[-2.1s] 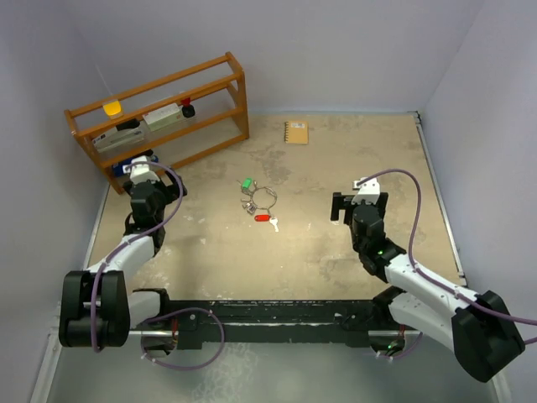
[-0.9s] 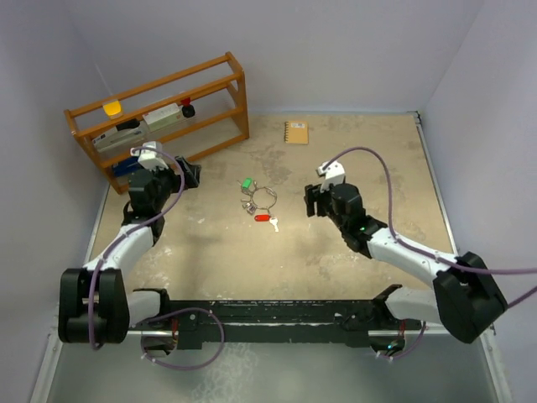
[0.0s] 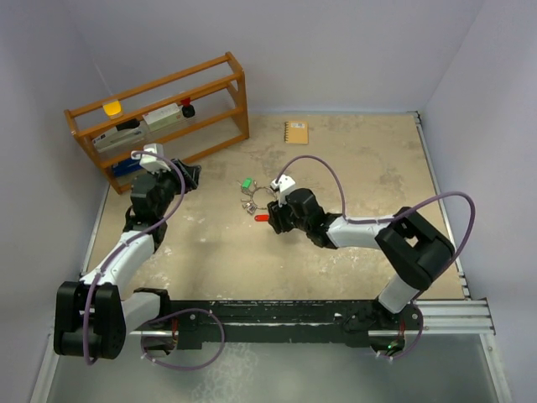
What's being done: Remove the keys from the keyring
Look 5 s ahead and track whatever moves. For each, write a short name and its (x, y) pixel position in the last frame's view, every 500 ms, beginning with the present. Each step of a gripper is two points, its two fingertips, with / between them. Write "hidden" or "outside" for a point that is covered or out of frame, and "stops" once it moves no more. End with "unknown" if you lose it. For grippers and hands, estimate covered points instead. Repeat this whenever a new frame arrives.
large metal keyring: (260, 199) (260, 199) (260, 199) (275, 192) (285, 187) (282, 190) (284, 189) (288, 192) (284, 193) (281, 188) (276, 179)
key with red tag: (267, 221) (267, 221) (267, 221) hidden hidden (289, 175) (289, 175) (288, 176) (287, 176) (284, 176) (279, 174)
key with green tag: (247, 186) (247, 186) (247, 186) (273, 196) (288, 206) (274, 209) hidden hidden (283, 205) (281, 202) (274, 195)
robot's left gripper: (184, 169)/(199, 167) (185, 171)/(195, 168) (187, 170)/(193, 169) (190, 168)/(192, 167) (233, 163)/(235, 164) (255, 169)/(261, 174) (282, 193)/(290, 202) (275, 181)/(285, 190) (283, 183)/(285, 185) (283, 185)/(284, 186) (255, 166)/(256, 167)
robot's right gripper: (269, 220)/(279, 214) (265, 219)/(274, 213) (266, 220)/(273, 215) (277, 208)/(277, 208) (294, 166)/(294, 166) (294, 166)/(294, 166) (292, 166)/(292, 166) (291, 166)/(291, 166) (288, 167)/(289, 167) (288, 167)/(288, 167) (290, 165)/(292, 163)

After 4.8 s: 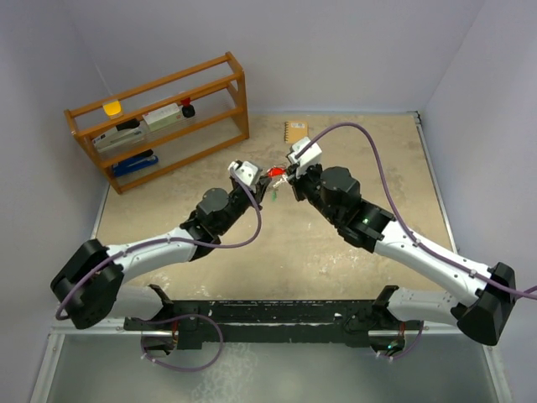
large metal keyring: (276, 179) hidden (262, 154) (269, 163) (269, 166) (267, 166) (266, 166) (266, 167) (262, 173) hidden (292, 142)
key with green tag: (274, 195) hidden (256, 177) (263, 185) (264, 188) (265, 191) (265, 192) (262, 188) (252, 198) hidden (296, 166)
robot's left gripper: (268, 176)/(270, 176) (243, 159)/(244, 160) (253, 156)/(254, 157) (262, 166)/(263, 167) (262, 168)/(263, 169) (261, 170)/(263, 171) (260, 168)/(261, 170) (260, 169)/(261, 171) (253, 167)/(254, 169) (247, 163)/(263, 176) (252, 157)/(269, 169)
robot's right gripper: (287, 168)/(288, 167) (286, 169)/(294, 164) (283, 192)/(299, 181) (280, 184)/(298, 171) (276, 182)/(293, 169) (275, 180)/(290, 169) (274, 180)/(285, 171) (274, 175)/(278, 172) (290, 155)/(290, 155) (312, 134)/(312, 133) (310, 124)/(310, 123)

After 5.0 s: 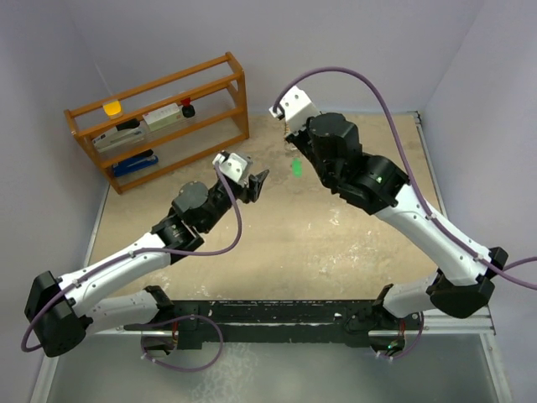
large metal keyring: (292, 142) (279, 173) hidden hidden hidden hidden hidden hidden hidden hidden hidden
key with green tag: (296, 166) (267, 185) hidden hidden hidden (274, 203) (277, 200) (275, 203) (271, 201) hidden (271, 205)
robot's left gripper: (251, 158)/(268, 169) (245, 149)/(267, 162) (256, 151)/(279, 168) (258, 148)/(282, 166) (265, 152)/(286, 172) (269, 153)/(287, 169) (269, 151)/(285, 165) (271, 152)/(284, 164) (273, 155)/(284, 165) (277, 158)/(284, 165) (278, 161)/(281, 164)
robot's right gripper: (310, 124)/(310, 124) (301, 144)/(302, 143) (291, 151)/(291, 151) (289, 153)/(289, 153) (287, 156)/(287, 156) (285, 158)/(285, 158) (284, 160)/(284, 159) stops

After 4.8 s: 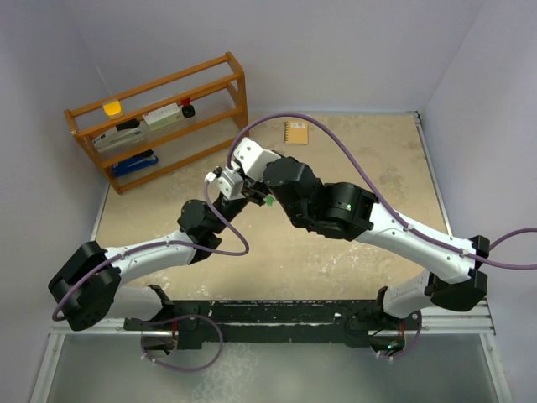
large metal keyring: hidden (266, 196) (264, 195) (249, 198) (252, 202) (253, 212) (257, 224) (269, 237) (262, 271) (260, 260) (271, 199)
key with green tag: (269, 200) (275, 216) (273, 212) (251, 201) (256, 210) (256, 222) (259, 233) hidden hidden hidden (279, 194)
robot's left gripper: (278, 160)/(282, 164) (275, 163)/(277, 165) (273, 163)/(275, 165) (267, 167)/(269, 169) (270, 177)/(272, 179) (269, 196)/(270, 199) (276, 215)/(276, 218) (280, 226)/(280, 229) (262, 295)/(260, 296) (266, 275)/(264, 277) (285, 194)/(283, 196)
robot's right gripper: (281, 161)/(281, 161) (280, 161)/(280, 161) (278, 160)/(279, 159) (272, 159)/(272, 158) (271, 163)/(271, 162) (269, 179)/(269, 178) (271, 197)/(271, 196) (275, 202)/(275, 202) (271, 173)/(271, 173) (335, 177)/(335, 177) (335, 188)/(336, 188)

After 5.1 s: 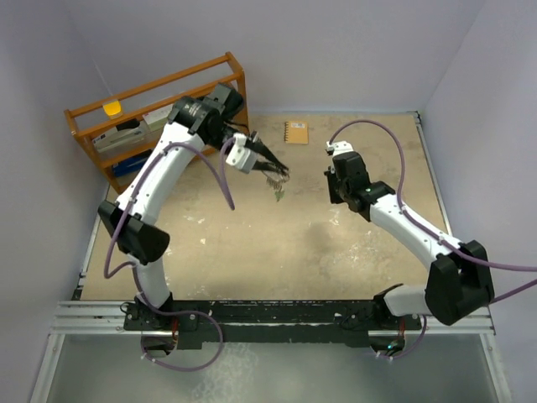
large metal keyring: (276, 176) (279, 136) (265, 83) (251, 129) (264, 144) (263, 141) (272, 152) (280, 160) stops
key with green tag: (279, 194) (274, 157) hidden (271, 153) (267, 173) (236, 160) hidden (289, 188) (277, 196) stops
robot's left gripper: (289, 171)/(288, 174) (301, 127)/(301, 130) (280, 68)/(282, 70) (254, 100)/(256, 101) (270, 123)/(272, 125) (271, 125)/(272, 127) (280, 133)/(282, 134) (286, 138)/(288, 140) (293, 144)/(294, 146) (290, 141)/(292, 143) (288, 140)/(289, 141)
robot's right gripper: (335, 191)/(335, 190) (333, 201)/(334, 201) (332, 204)/(334, 204) (315, 190)/(333, 185) (283, 187)/(295, 175) (280, 188)/(290, 175) (274, 189)/(285, 172) (271, 184)/(280, 170) (269, 182)/(277, 169) (276, 180)/(285, 168) (295, 182)/(306, 171)

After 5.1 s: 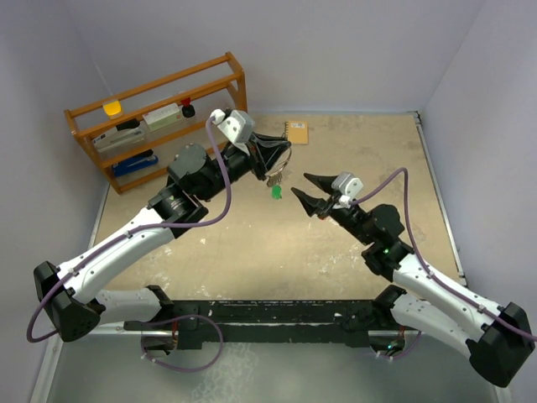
large metal keyring: (279, 164) (281, 165) (284, 165) (284, 165) (286, 167) (303, 177) (275, 174) (280, 182) (290, 191) (280, 183) (268, 176)
key with green tag: (276, 191) (279, 191) (281, 188) (281, 192) (289, 181) (302, 161) (293, 166) hidden hidden hidden hidden
robot's left gripper: (288, 140)/(290, 142) (290, 142)/(292, 143) (292, 143)/(294, 145) (294, 144)/(296, 146) (278, 141)/(285, 146) (239, 144)/(270, 157) (250, 156)/(265, 163) (254, 169)/(275, 187) (260, 167)/(279, 185) (265, 167)/(282, 183) (266, 165)/(284, 181)
robot's right gripper: (292, 187)/(303, 174) (278, 196)/(289, 180) (277, 191)/(283, 182) (277, 187)/(279, 185) (289, 179)/(289, 178) (302, 160)/(302, 160) (291, 165)/(291, 165) (289, 165)/(289, 165) stops

